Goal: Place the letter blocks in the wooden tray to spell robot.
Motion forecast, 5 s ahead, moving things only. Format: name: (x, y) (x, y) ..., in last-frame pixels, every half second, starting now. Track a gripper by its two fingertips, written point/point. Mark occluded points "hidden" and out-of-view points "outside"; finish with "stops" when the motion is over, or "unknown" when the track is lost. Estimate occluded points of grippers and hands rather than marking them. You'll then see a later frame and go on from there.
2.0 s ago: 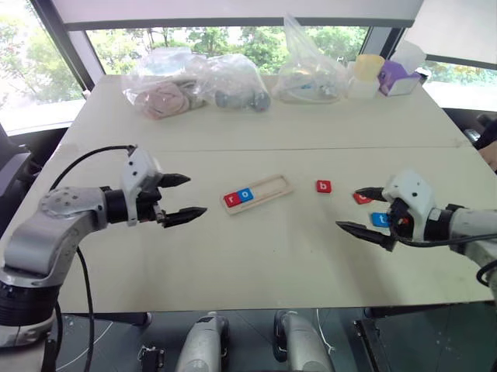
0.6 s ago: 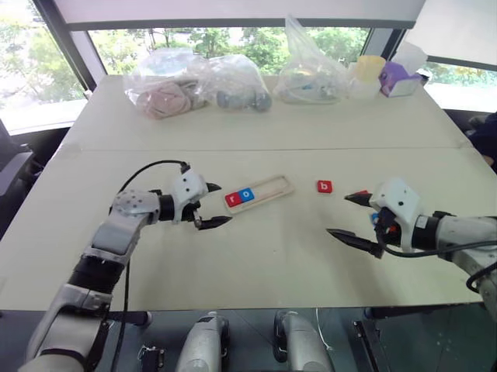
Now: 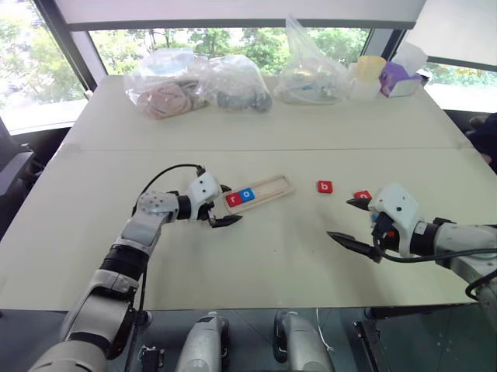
wooden tray: (257, 195) (258, 195) (268, 219) (276, 230) (283, 239) stops
red letter r block: (232, 200) (234, 200) (240, 220) (246, 229) (252, 236) stops
blue letter o block: (245, 195) (246, 195) (255, 217) (262, 227) (268, 235) stops
left gripper: (232, 189)/(242, 217) (237, 191)/(245, 212) (245, 212)/(249, 235) (252, 219)/(256, 249) (258, 224)/(261, 260) (259, 222)/(264, 258) (257, 216)/(266, 250) (252, 207)/(260, 245) (227, 182)/(238, 222) (225, 191)/(234, 235) (229, 188)/(238, 231)
right gripper: (346, 202)/(326, 232) (346, 199)/(326, 229) (346, 196)/(326, 227) (345, 195)/(325, 227) (344, 195)/(324, 227) (339, 193)/(320, 226) (339, 191)/(320, 224) (339, 182)/(315, 206) (326, 175)/(304, 194) (328, 173)/(312, 191) (327, 177)/(315, 186)

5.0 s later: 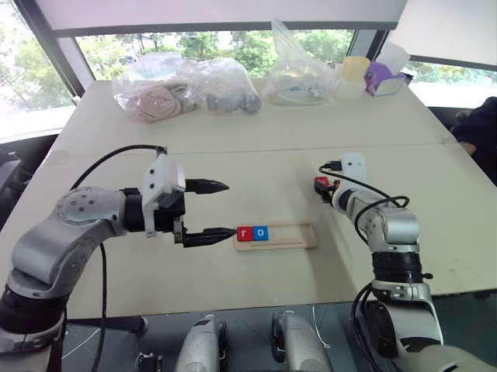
red letter b block: (322, 183) (336, 198) (341, 221) (342, 232) (343, 239) (343, 239) (343, 239) (344, 239) (339, 237) (289, 235) (281, 232)
left gripper: (229, 188)/(238, 231) (238, 184)/(248, 226) (238, 191)/(245, 232) (239, 198)/(244, 240) (240, 204)/(243, 246) (240, 200)/(245, 242) (236, 198)/(242, 241) (237, 197)/(243, 240) (238, 196)/(242, 239) (231, 203)/(236, 246) (230, 210)/(234, 254)
right gripper: (327, 177)/(315, 186) (341, 191)/(330, 201) (345, 211)/(331, 223) (346, 220)/(328, 232) (360, 223)/(335, 246) (342, 229)/(335, 263) (338, 223)/(334, 257) (341, 228)/(338, 251) (337, 229)/(335, 246) (287, 225)/(287, 243) (279, 222)/(280, 240)

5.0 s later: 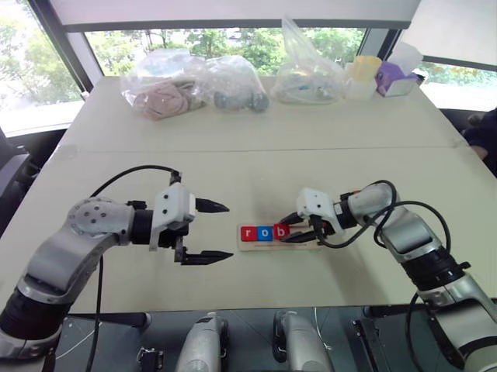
left gripper: (230, 210)/(234, 254) (230, 208)/(234, 253) (231, 205)/(235, 250) (231, 204)/(235, 248) (232, 204)/(237, 248) (232, 204)/(237, 248) (233, 204)/(238, 248) (235, 204)/(240, 248) (238, 203)/(243, 247) stops
right gripper: (279, 222)/(280, 240) (278, 222)/(280, 240) (278, 221)/(280, 243) (276, 218)/(280, 249) (280, 183)/(276, 213) (287, 190)/(283, 219) (303, 185)/(294, 212) (347, 162)/(327, 182) (366, 177)/(349, 191) (362, 186)/(348, 198) (360, 190)/(348, 201)

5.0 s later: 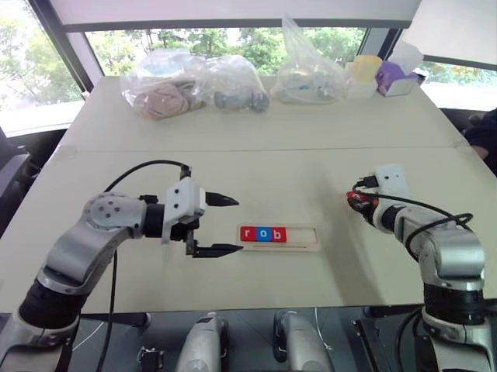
red letter o block: (356, 198) (356, 236) (352, 243) (352, 244) (353, 246) (353, 246) (353, 246) (340, 228) (304, 234) (295, 234) (294, 234)
right gripper: (360, 190)/(348, 201) (360, 228)/(347, 239) (356, 235)/(343, 246) (348, 234)/(329, 253) (352, 226)/(345, 261) (352, 225)/(348, 256) (352, 235)/(350, 256) (342, 219)/(339, 236) (304, 225)/(305, 243) (296, 225)/(297, 243) (294, 225)/(295, 243)

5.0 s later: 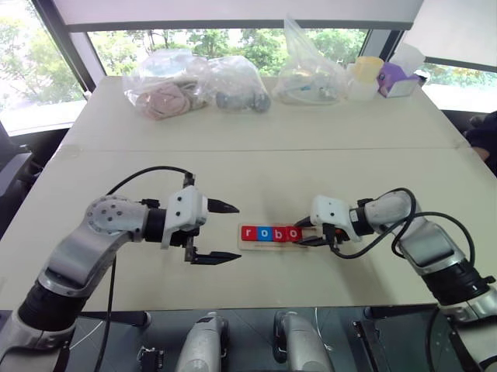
blue letter t block: hidden hidden hidden hidden hidden (380, 220) (380, 220) (379, 219) (376, 219) (366, 224) (352, 240)
right gripper: (294, 225)/(295, 243) (296, 224)/(297, 242) (297, 224)/(298, 243) (297, 224)/(298, 242) (320, 208)/(317, 225) (371, 182)/(358, 195) (385, 198)/(371, 213) (380, 209)/(365, 221) (378, 206)/(360, 219) (369, 216)/(356, 227) (355, 232)/(342, 243)

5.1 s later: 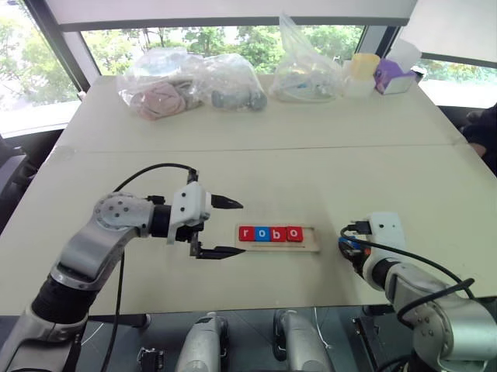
blue letter t block: (349, 243) (350, 245) (350, 245) (350, 245) (345, 238) (333, 230) (314, 237) (313, 236) (311, 235) stops
right gripper: (353, 236)/(339, 246) (372, 223)/(347, 251) (365, 220)/(358, 253) (354, 226)/(350, 261) (346, 224)/(343, 251) (334, 221)/(332, 239) (315, 228)/(315, 246) (313, 227)/(313, 245) (310, 226)/(310, 244) (308, 224)/(310, 244) (304, 218)/(308, 249)

